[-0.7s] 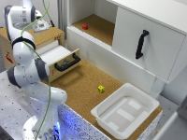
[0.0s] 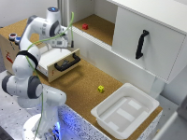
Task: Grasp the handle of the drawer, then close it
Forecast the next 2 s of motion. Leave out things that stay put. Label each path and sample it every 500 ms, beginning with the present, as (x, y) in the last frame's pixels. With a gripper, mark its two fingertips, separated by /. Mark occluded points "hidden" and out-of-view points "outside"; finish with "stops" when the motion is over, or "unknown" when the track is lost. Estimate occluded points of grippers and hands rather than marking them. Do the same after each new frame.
gripper: (62, 47)/(50, 47) (76, 61)/(66, 57) (81, 69)/(72, 64) (82, 69)/(74, 65) (79, 67)/(76, 66)

